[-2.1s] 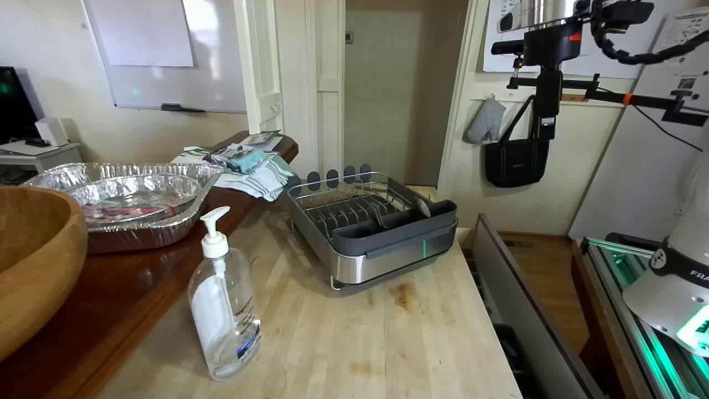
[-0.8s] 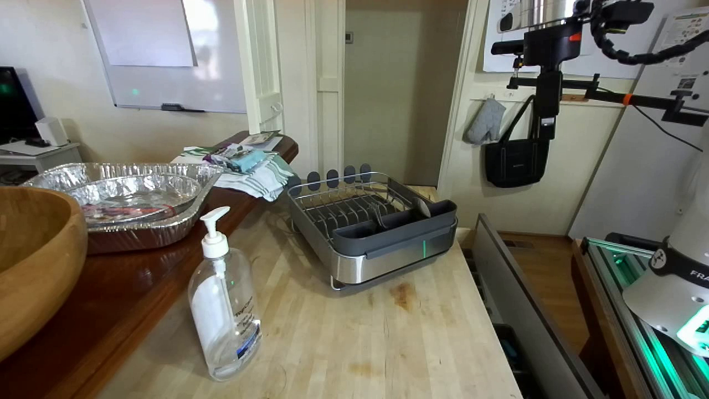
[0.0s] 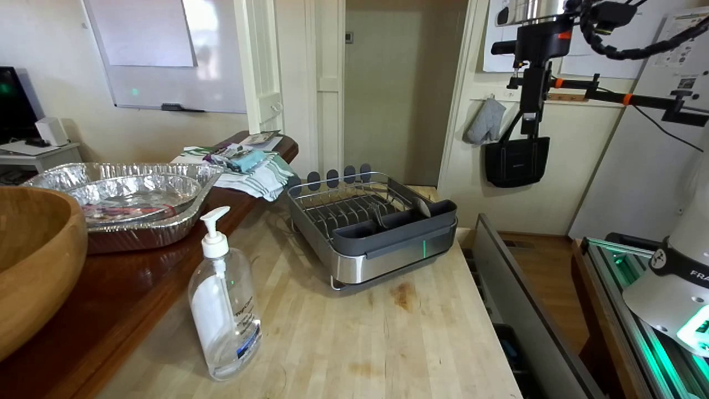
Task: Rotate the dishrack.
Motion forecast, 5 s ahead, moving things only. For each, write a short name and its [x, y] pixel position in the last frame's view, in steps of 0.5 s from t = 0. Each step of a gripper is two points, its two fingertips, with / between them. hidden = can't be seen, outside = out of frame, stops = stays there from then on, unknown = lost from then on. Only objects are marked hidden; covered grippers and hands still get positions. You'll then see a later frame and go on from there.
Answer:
gripper: [533, 123]/[528, 134] [491, 119]/[472, 122] [464, 139]/[444, 142] [457, 159]/[436, 163] [455, 159]/[434, 163] [450, 163]/[429, 168] [438, 178]/[417, 184] [432, 192]/[411, 198] [424, 199]/[411, 204] [417, 201]/[415, 202] [416, 197]/[414, 199]

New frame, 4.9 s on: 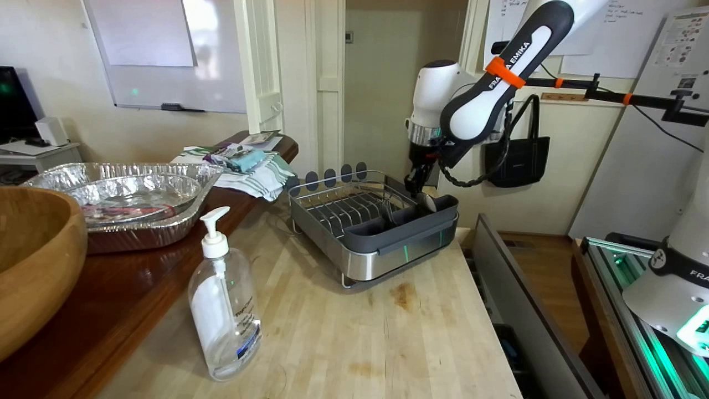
gripper: [416, 197]/[414, 199] [416, 195]/[414, 197] [415, 193]/[415, 196] [413, 189]/[413, 192] [407, 183]/[407, 186] [398, 180]/[399, 183] [388, 180]/[389, 182] [381, 178]/[382, 181] [377, 177]/[379, 180] [378, 175]/[379, 178] [383, 179]/[384, 183]

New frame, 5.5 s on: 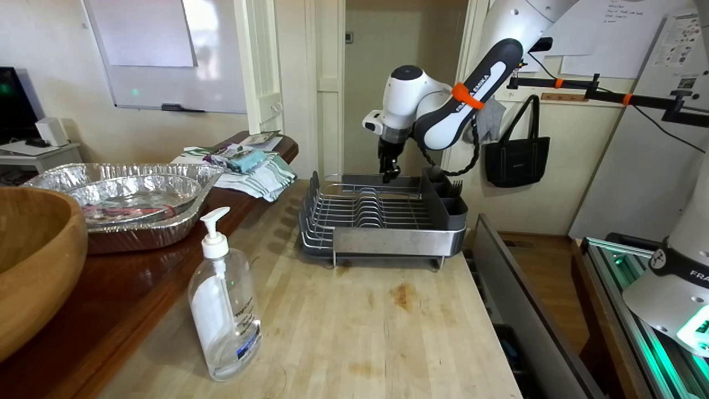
gray metal dish rack: [383, 218] [383, 218] [383, 218] [383, 218] [383, 218] [383, 218] [383, 218] [383, 218] [381, 218] [376, 219] [369, 221]
gripper: [382, 173]/[386, 182] [379, 148]/[384, 167] [383, 138]/[381, 157] [389, 156]/[384, 176] [397, 185]/[392, 207] [402, 209]/[401, 231] [404, 220]/[407, 238] [402, 232]/[405, 238] [406, 231]/[408, 234] [417, 227]/[420, 229] [421, 223]/[425, 225]

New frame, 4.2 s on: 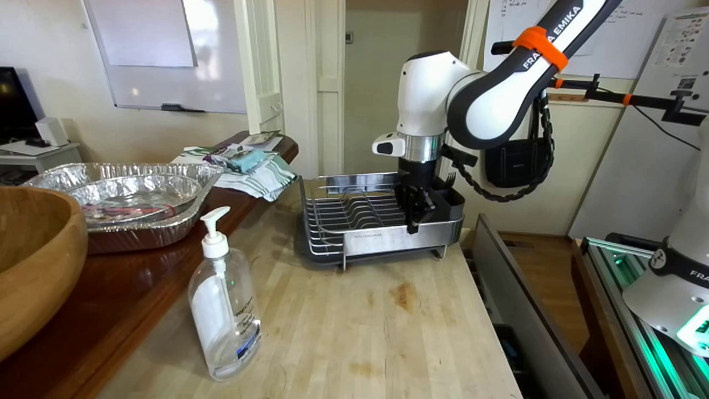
gray metal dish rack: [380, 218] [373, 220] [366, 221] [359, 223] [353, 227] [348, 230] [349, 235] [353, 241] [360, 245] stops
gripper: [409, 229]/[412, 232] [420, 225]/[424, 227] [421, 222]/[426, 224] [419, 219]/[424, 220] [416, 216]/[421, 217] [414, 214]/[419, 215] [413, 213]/[418, 213] [416, 211]/[421, 211] [416, 210]/[420, 209] [414, 208]/[418, 208] [415, 202]/[420, 203]

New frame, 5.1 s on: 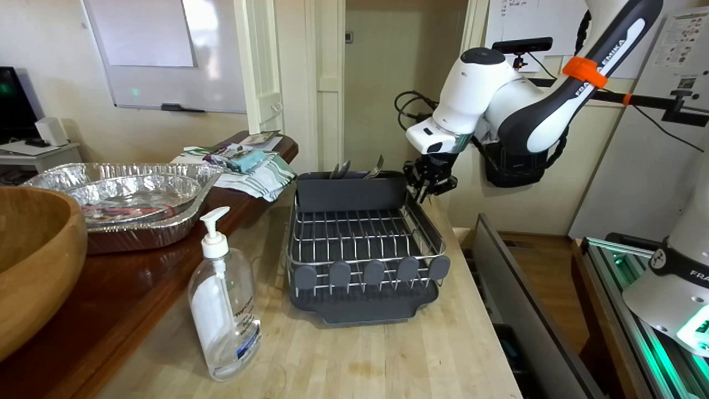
gripper: [416, 200]/[420, 201] [422, 197]/[429, 201] [415, 194]/[440, 206] [412, 199]/[442, 212] [413, 205]/[425, 211] [413, 207]/[426, 215] [403, 206]/[431, 223] [413, 219]/[428, 228] stops

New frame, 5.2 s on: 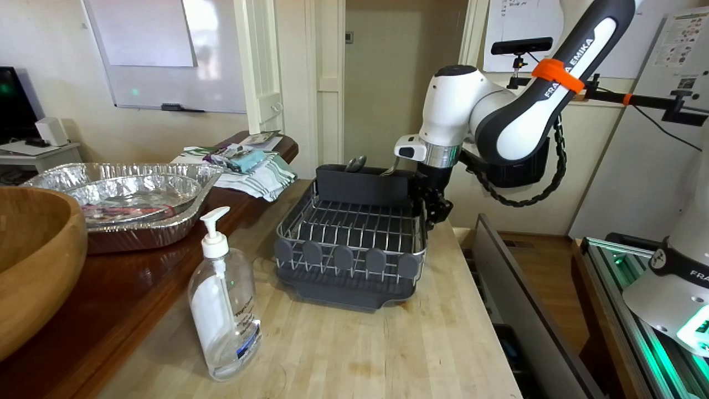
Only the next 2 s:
gripper: [415, 217]/[427, 229] [411, 201]/[428, 223] [418, 191]/[426, 213] [434, 177]/[431, 197] [445, 168]/[439, 187]

